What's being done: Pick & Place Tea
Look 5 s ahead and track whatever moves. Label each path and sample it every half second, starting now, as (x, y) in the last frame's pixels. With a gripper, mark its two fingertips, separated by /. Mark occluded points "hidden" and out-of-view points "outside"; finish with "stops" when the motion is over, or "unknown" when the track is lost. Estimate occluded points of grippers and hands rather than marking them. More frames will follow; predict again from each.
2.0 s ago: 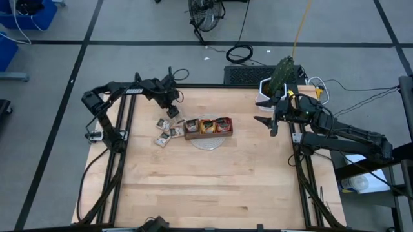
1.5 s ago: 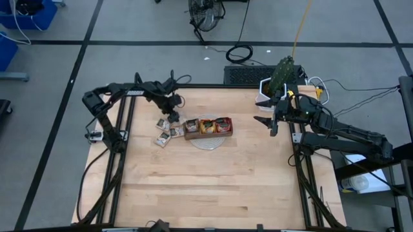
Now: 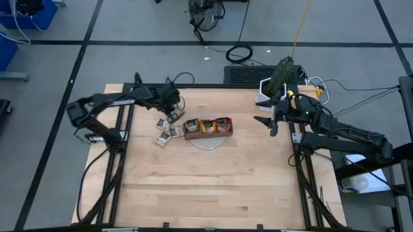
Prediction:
white tea packet: (175, 116) hidden hidden hidden hidden hidden (192, 126) stops
white tea packet: (163, 124) hidden hidden hidden hidden hidden hidden hidden hidden hidden (182, 117)
robot's left gripper: (172, 109)/(172, 109) (180, 109)/(180, 109) (188, 119)/(188, 119) (190, 123)/(190, 123) (189, 116)/(189, 122) (171, 109)/(174, 117) (163, 122)/(169, 128) (164, 123)/(170, 129) (164, 125)/(168, 129) (161, 123)/(161, 123) (177, 123)/(177, 123)

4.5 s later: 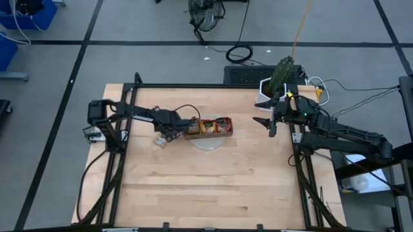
white tea packet: hidden (182, 117) (192, 124) hidden hidden hidden hidden hidden hidden hidden hidden
robot's left gripper: (161, 123)/(161, 123) (177, 123)/(177, 123) (188, 131)/(188, 131) (189, 129)/(190, 131) (188, 127)/(192, 133) (187, 125)/(191, 132) (193, 135)/(194, 139) (194, 135)/(194, 135) (194, 134)/(194, 134) (194, 132)/(194, 132) (193, 131)/(193, 131)

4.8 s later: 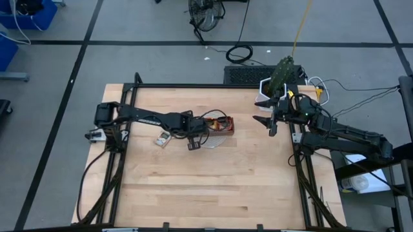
robot's left gripper: (194, 132)/(194, 132) (192, 131)/(192, 131) (192, 128)/(192, 128) (192, 124)/(192, 124) (192, 126)/(192, 127) (182, 122)/(182, 123) (171, 128)/(174, 138) (174, 128)/(177, 136) (167, 133)/(168, 133) (180, 122)/(180, 123) (193, 121)/(192, 122)

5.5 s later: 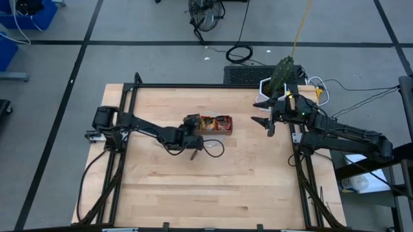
robot's left gripper: (192, 120)/(191, 121) (193, 118)/(190, 122) (192, 115)/(189, 119) (193, 121)/(193, 121) (194, 128)/(194, 128) (193, 127)/(193, 127) (193, 126)/(193, 126) (195, 125)/(195, 126) (174, 129)/(174, 130) (150, 138)/(156, 145) (156, 141)/(162, 147)

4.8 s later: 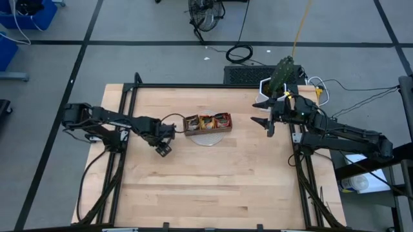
robot's left gripper: (156, 143)/(162, 149) (157, 141)/(163, 147) (160, 137)/(167, 142) (164, 139)/(170, 144) (169, 135)/(169, 135) (160, 133)/(166, 138) (164, 135)/(172, 143) (166, 136)/(167, 137) (178, 124)/(178, 124) (198, 126)/(198, 126) (194, 123)/(195, 123)

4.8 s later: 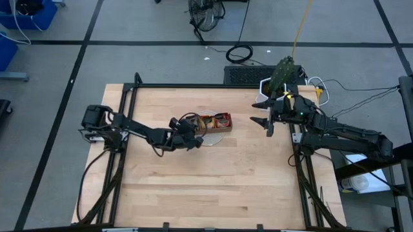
robot's left gripper: (196, 125)/(197, 125) (193, 121)/(194, 121) (191, 118)/(196, 121) (192, 117)/(199, 122) (190, 115)/(198, 119) (192, 116)/(200, 121) (192, 114)/(201, 121) (192, 111)/(202, 117) (190, 106)/(200, 112) (205, 122)/(207, 125) (202, 125)/(202, 125)

